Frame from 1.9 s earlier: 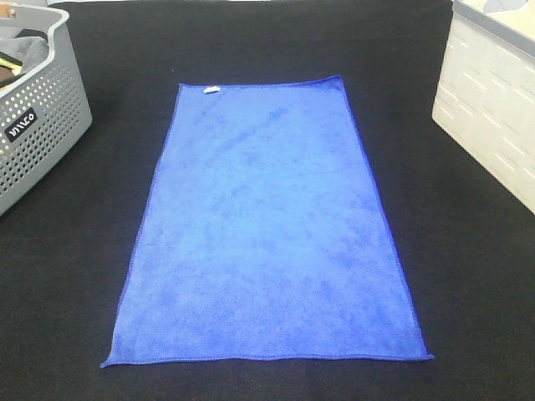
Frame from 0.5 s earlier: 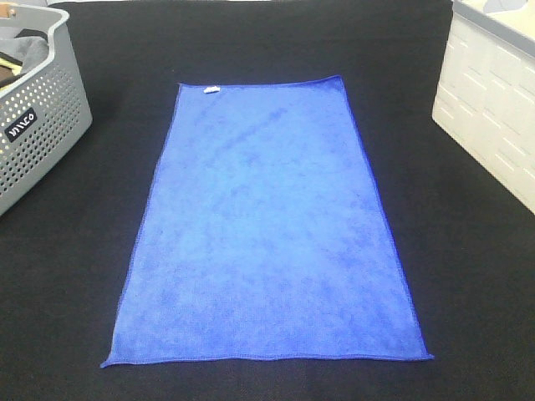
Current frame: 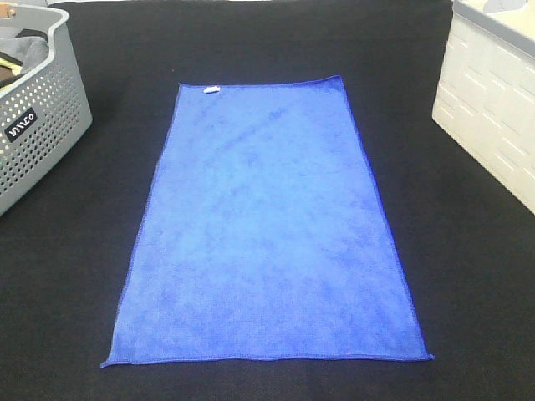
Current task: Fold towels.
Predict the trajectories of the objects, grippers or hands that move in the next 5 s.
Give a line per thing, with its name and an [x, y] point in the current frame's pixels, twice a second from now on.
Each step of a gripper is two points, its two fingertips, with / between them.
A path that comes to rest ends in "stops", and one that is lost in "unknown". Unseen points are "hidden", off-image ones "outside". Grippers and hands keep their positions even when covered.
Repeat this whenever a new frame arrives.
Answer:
left gripper: outside outside outside outside outside [59, 231]/[2, 264] [94, 248]/[44, 282] [135, 265]/[92, 296] [168, 276]/[130, 300] [178, 292]/[163, 302] [163, 304]/[158, 309]
right gripper: outside outside outside outside outside [482, 277]/[533, 312] [430, 277]/[490, 310] [390, 280]/[448, 311] [375, 287]/[423, 315] [365, 291]/[394, 310] [369, 301]/[380, 308]

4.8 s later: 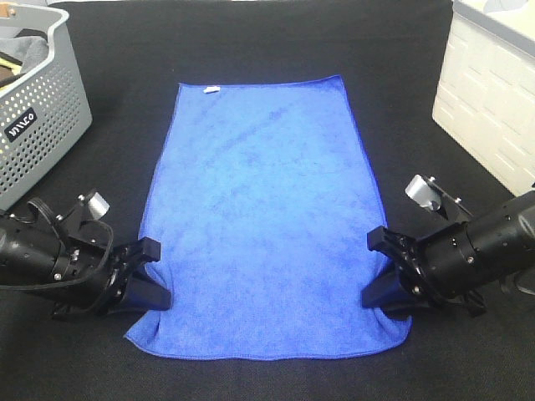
blue towel: [266, 231] [265, 235] [261, 258] [257, 236] [257, 196] [258, 159] [258, 163] stops
left gripper: [170, 299]/[165, 304] [154, 312]/[149, 317] [125, 346]/[120, 350] [118, 289]/[113, 293] [155, 189]/[150, 193] [193, 93]/[188, 98] [199, 101]/[184, 106] [200, 100]/[165, 96] [188, 129]/[144, 141] [181, 158]/[132, 178] [186, 171]/[136, 192]
right gripper: [363, 298]/[376, 307] [378, 304]/[386, 310] [397, 338]/[406, 342] [390, 278]/[397, 282] [362, 185]/[368, 189] [335, 97]/[341, 100] [331, 105]/[348, 110] [324, 110]/[370, 117] [334, 133]/[384, 145] [345, 161]/[395, 173] [335, 179]/[385, 191]

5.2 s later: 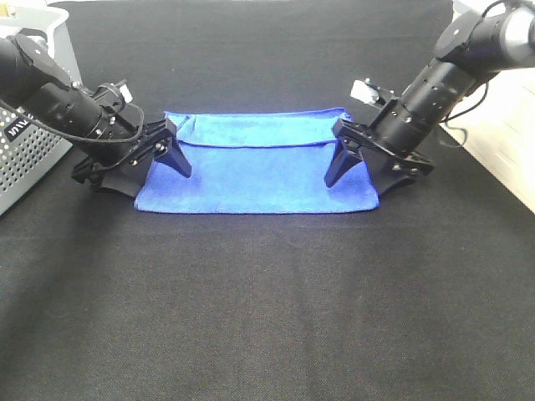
blue towel: [258, 164] [255, 183] [251, 203] [246, 209] [242, 186] [243, 178] [243, 178] [243, 178] [246, 178] [206, 170] [216, 163]
left gripper: [190, 175]/[140, 195] [169, 207]/[136, 221] [149, 240]/[132, 246] [135, 246]/[129, 248] [144, 198]/[137, 199] [158, 175]/[152, 175] [177, 171]/[130, 180] [169, 174]/[122, 189] [161, 178]/[149, 182] [112, 141]/[106, 144] [173, 106]/[165, 108]
right gripper: [328, 185]/[378, 196] [343, 211]/[377, 218] [358, 237]/[376, 240] [366, 235]/[373, 234] [354, 182]/[361, 181] [340, 171]/[347, 171] [321, 160]/[364, 177] [325, 152]/[372, 168] [325, 150]/[372, 166] [325, 150]/[372, 167] [323, 158]/[370, 177]

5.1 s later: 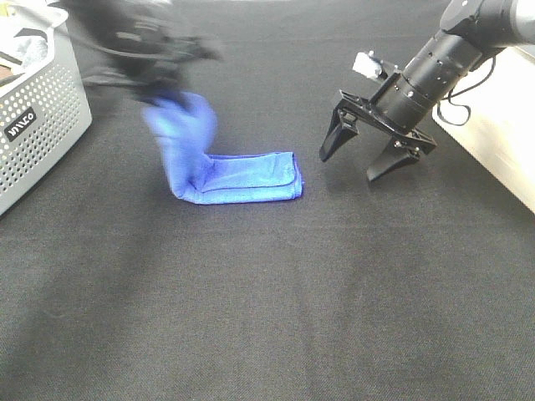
blue towel: [217, 162] [231, 166] [245, 170] [245, 170] [249, 172] stops
left gripper: [182, 102]/[174, 104] [236, 94]/[211, 101] [289, 86]/[249, 99] [216, 53]/[178, 70] [193, 44]/[156, 63] [186, 45]/[147, 62] outside outside outside outside outside
right gripper: [323, 160]/[369, 179] [321, 137]/[369, 160] [319, 115]/[368, 140] [232, 120]/[271, 155] [246, 133]/[280, 166] [285, 137]/[319, 166] [329, 135]/[374, 156] [393, 131]/[451, 144] outside outside outside

